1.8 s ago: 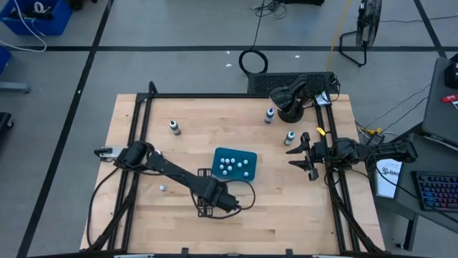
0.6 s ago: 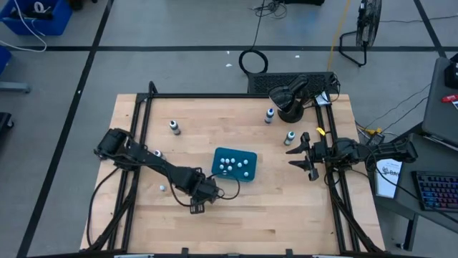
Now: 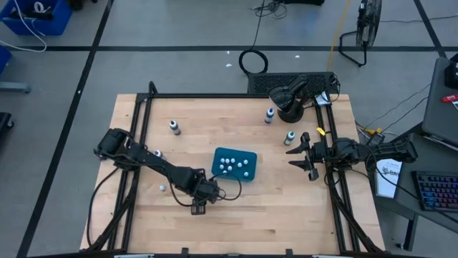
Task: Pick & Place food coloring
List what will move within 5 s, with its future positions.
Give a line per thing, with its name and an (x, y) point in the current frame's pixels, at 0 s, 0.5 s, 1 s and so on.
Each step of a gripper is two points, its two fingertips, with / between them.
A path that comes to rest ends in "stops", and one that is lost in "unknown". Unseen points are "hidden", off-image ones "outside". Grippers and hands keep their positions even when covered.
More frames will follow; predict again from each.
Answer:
robot's left gripper: (205, 191)/(205, 200) (205, 191)/(205, 199) (207, 190)/(207, 199) (206, 192)/(206, 201) (204, 192)/(204, 199) (205, 189)/(205, 192) (223, 153)/(223, 157) (226, 150)/(226, 153) (225, 156)/(225, 159) (226, 158)/(226, 162) (226, 149)/(226, 156)

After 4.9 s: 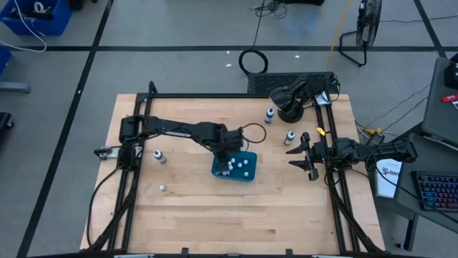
robot's left gripper: (227, 151)/(227, 158) (194, 158)/(196, 165) (166, 175)/(173, 181) (164, 183)/(171, 189) (161, 185)/(167, 190) (161, 185)/(167, 190) (161, 187)/(165, 190) (186, 174)/(187, 177) (217, 151)/(217, 154) (217, 153)/(218, 156) (219, 158)/(220, 161)

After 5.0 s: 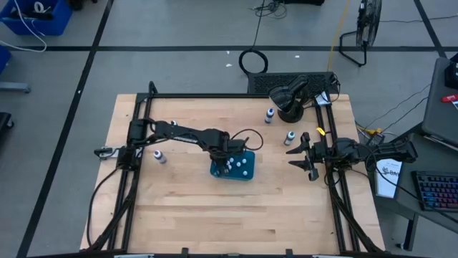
robot's left gripper: (219, 158)/(220, 161) (218, 155)/(221, 164) (196, 140)/(200, 150) (166, 136)/(175, 145) (154, 151)/(162, 159) (155, 154)/(163, 161) (158, 157)/(166, 164) (158, 158)/(166, 165) (167, 154)/(174, 162) (161, 152)/(168, 160) (151, 155)/(160, 162)

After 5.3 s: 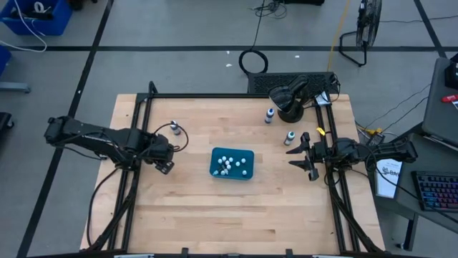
large purple food coloring bottle: hidden hidden hidden hidden hidden hidden hidden hidden (194, 151) (218, 153) hidden
robot's left gripper: (156, 158)/(164, 164) (157, 158)/(163, 162) (155, 157)/(160, 161) (155, 159)/(163, 164) (155, 158)/(165, 163) (161, 159)/(170, 164) (162, 160)/(171, 166) (165, 160)/(170, 164) (190, 143)/(194, 148) (218, 148)/(220, 154) (217, 144)/(219, 151)

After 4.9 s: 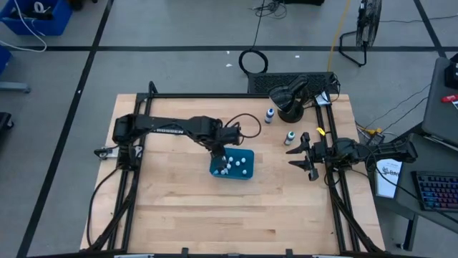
robot's left gripper: (217, 144)/(219, 150) (216, 146)/(218, 152) (213, 149)/(215, 155) (212, 151)/(214, 157) (212, 152)/(216, 161) (199, 136)/(207, 151) (181, 121)/(189, 132) (169, 119)/(179, 127) (171, 125)/(180, 131) (173, 126)/(182, 133) (174, 127)/(179, 130)

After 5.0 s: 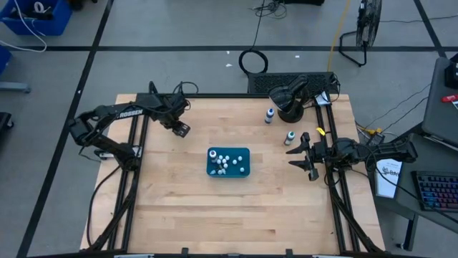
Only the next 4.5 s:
large dark food coloring bottle: (175, 127) hidden (225, 133) hidden hidden hidden hidden (230, 153) stops
robot's left gripper: (174, 127)/(179, 130) (190, 120)/(194, 124) (223, 126)/(226, 132) (234, 145)/(236, 151) (235, 149)/(237, 155) (232, 148)/(233, 154) (230, 150)/(232, 156) (230, 140)/(235, 157) (211, 134)/(216, 149) (186, 137)/(188, 151)

